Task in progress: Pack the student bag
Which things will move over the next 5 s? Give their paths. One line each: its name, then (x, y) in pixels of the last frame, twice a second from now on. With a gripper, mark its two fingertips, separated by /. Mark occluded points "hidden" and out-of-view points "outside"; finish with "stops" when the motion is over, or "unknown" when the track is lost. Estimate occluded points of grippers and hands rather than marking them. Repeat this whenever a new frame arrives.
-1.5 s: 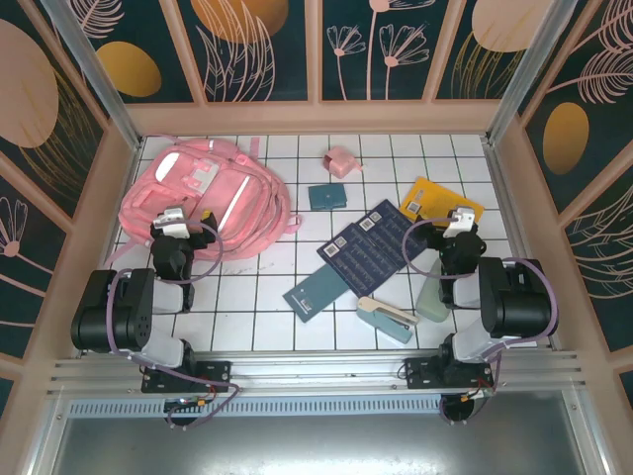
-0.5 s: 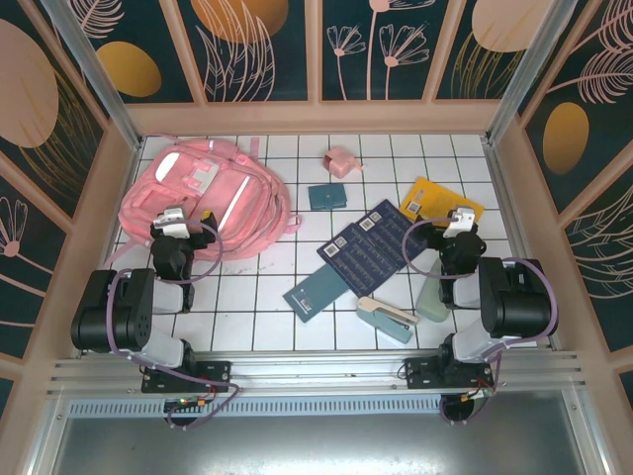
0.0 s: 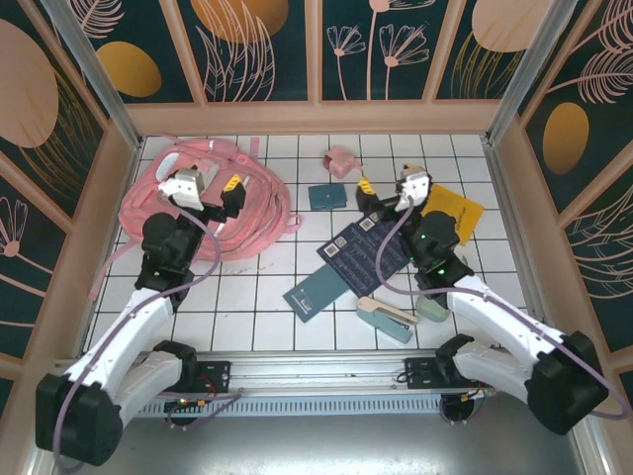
pink backpack: (205, 200) (205, 200) (205, 201) (205, 201) (204, 200) (206, 198) (220, 195) (232, 192) (240, 189) stops
robot's left gripper: (195, 167)/(234, 175) (179, 202)/(216, 189) (232, 192)/(258, 189) (235, 200)/(258, 202) (235, 211)/(253, 214) (245, 205)/(245, 205) (244, 176)/(244, 175) (251, 165)/(251, 165) (258, 159)/(258, 159) stops
robot's right gripper: (367, 177)/(406, 167) (370, 156)/(402, 162) (335, 204)/(360, 205) (335, 216)/(358, 216) (332, 223)/(353, 222) (324, 230)/(344, 228) (302, 234)/(318, 233) (260, 256)/(274, 245) (238, 261)/(249, 247) (232, 252)/(244, 238) (243, 237)/(244, 236)

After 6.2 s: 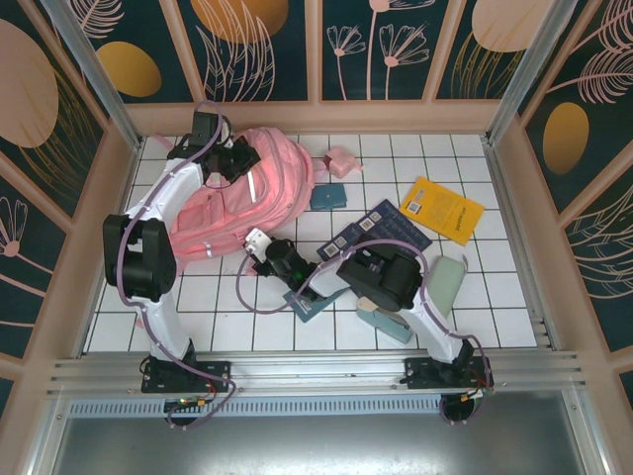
pink backpack: (238, 195) (236, 198) (233, 201) (230, 204) (228, 211) (226, 213) (224, 214) (222, 217) (219, 221) (218, 222) (220, 227)
robot's left gripper: (256, 160)/(256, 160) (254, 161)/(254, 161) (250, 168)/(250, 168) (246, 173)/(247, 172) (256, 185)/(256, 185) (266, 189)/(267, 189) (246, 209)/(247, 209) (244, 209)/(249, 211) (255, 212)/(274, 218) (266, 240)/(280, 249) (262, 250)/(274, 257)
robot's right gripper: (252, 244)/(255, 240) (261, 245)/(262, 245) (281, 233)/(282, 233) (302, 214)/(302, 213) (310, 211)/(310, 211) (284, 248)/(285, 248) (287, 254)/(287, 254) (303, 239)/(303, 239) (298, 243)/(298, 242) (295, 241)/(295, 241) (298, 238)/(299, 237)

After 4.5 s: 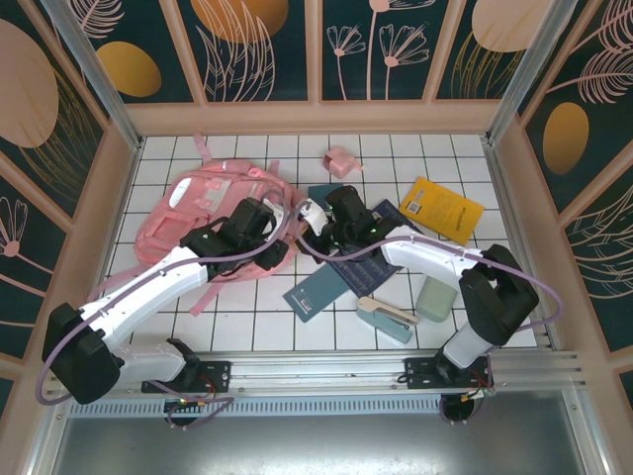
pink backpack: (218, 222) (219, 226) (221, 227) (222, 227) (222, 227) (225, 224) (229, 227) (229, 228) (231, 229) stops
robot's left gripper: (266, 239)/(281, 248) (265, 251)/(275, 257) (249, 245)/(266, 245) (248, 246)/(265, 246) (247, 250)/(264, 250) (252, 255)/(271, 258) (272, 256)/(290, 263) (280, 262)/(294, 272) (282, 266)/(290, 272) (284, 267)/(285, 268) (285, 265)/(285, 265)
robot's right gripper: (295, 242)/(295, 242) (296, 237)/(296, 237) (303, 271)/(309, 264) (296, 265)/(303, 258) (291, 263)/(296, 258) (300, 251)/(300, 250) (302, 257)/(302, 256) (302, 256)/(303, 256) (302, 260)/(303, 259) (305, 255)/(305, 255) (314, 235)/(315, 235)

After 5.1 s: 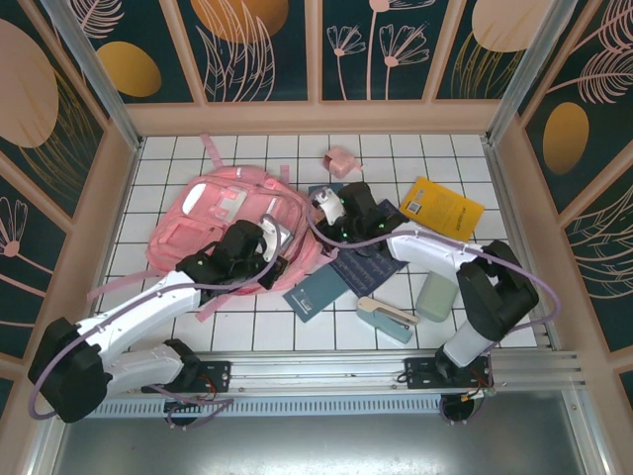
pink backpack: (235, 231) (240, 230) (244, 229) (245, 231) (246, 233) (244, 235) (245, 242) (248, 246) (246, 242) (241, 238) (238, 237)
robot's left gripper: (285, 261)/(285, 262) (273, 249)/(273, 249) (259, 234)/(259, 234) (260, 240)/(261, 240) (255, 237)/(255, 237) (249, 237)/(249, 238) (245, 243)/(246, 243) (243, 244)/(244, 244) (248, 225)/(248, 225) (253, 226)/(254, 227) (253, 232)/(253, 232)
robot's right gripper: (314, 229)/(314, 228) (308, 211)/(309, 211) (312, 193)/(312, 193) (317, 190)/(318, 190) (310, 190)/(310, 189) (285, 191)/(287, 189) (273, 183)/(277, 177) (280, 180)/(287, 175) (338, 146)/(345, 145) (307, 193)/(320, 199) (283, 184)/(292, 200)

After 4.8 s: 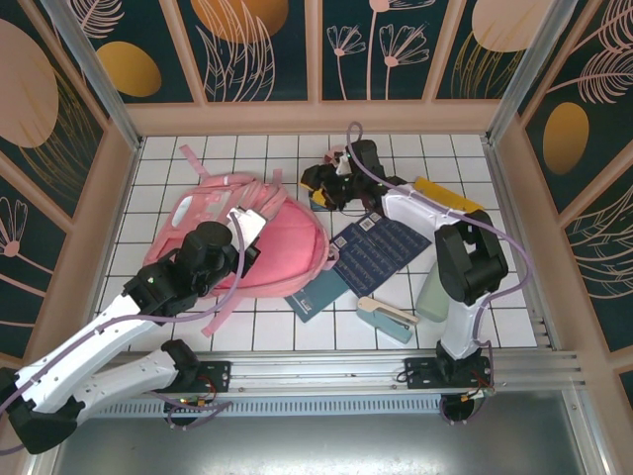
pink backpack: (239, 237) (235, 237) (234, 238) (232, 238) (229, 238) (218, 235) (213, 234) (211, 234) (212, 233) (216, 231) (218, 231)
teal notebook: (318, 292) (318, 292) (318, 292) (318, 292) (318, 293) (318, 293) (318, 293) (308, 287) (303, 285) stops
robot's left gripper: (252, 230)/(253, 230) (252, 232)/(254, 235) (262, 210)/(287, 230) (272, 217)/(291, 231) (276, 220)/(277, 221) (250, 200)/(251, 200) (260, 212)/(262, 212) (261, 218)/(262, 218) (260, 210)/(261, 210) (268, 209)/(269, 209) (278, 211)/(279, 211)
robot's right gripper: (300, 183)/(310, 195) (273, 192)/(277, 202) (273, 192)/(275, 195) (274, 193)/(275, 196) (276, 177)/(292, 196) (328, 194)/(349, 201) (324, 287)/(347, 286) (311, 297)/(336, 296) (337, 244)/(363, 248) (377, 258)/(405, 271) (375, 251)/(397, 269)

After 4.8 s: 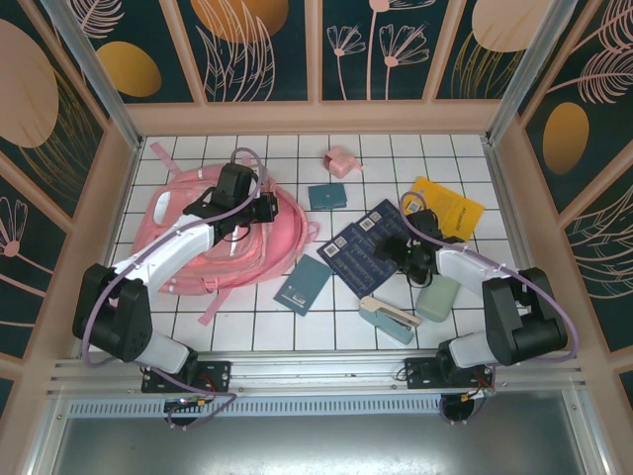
teal notebook: (304, 285) (297, 288) (290, 291) (282, 295) (277, 298) stops
navy blue notebook: (357, 260) (349, 260) (341, 261) (332, 262) (327, 256) (330, 233) (333, 211) (331, 207) (329, 203) (327, 200) (328, 198)
navy blue notebook: (391, 237) (385, 230) (382, 227) stops
robot's left gripper: (273, 205)/(274, 205) (279, 211)/(280, 211) (279, 211)/(280, 211) (278, 210)/(279, 209) (278, 209)/(279, 209) (276, 207)/(297, 203) (303, 198)/(315, 190) (314, 196)/(318, 191) (314, 189)/(314, 188) (313, 188)/(313, 187) (312, 186)/(317, 183)
robot's right gripper: (378, 255)/(403, 271) (369, 247)/(389, 264) (351, 251)/(366, 266) (336, 250)/(347, 259) (331, 255)/(333, 257) (347, 221)/(348, 223) (341, 206)/(342, 208) (336, 197)/(337, 198) (340, 182)/(353, 194) (335, 194)/(340, 202) (345, 197)/(346, 198)

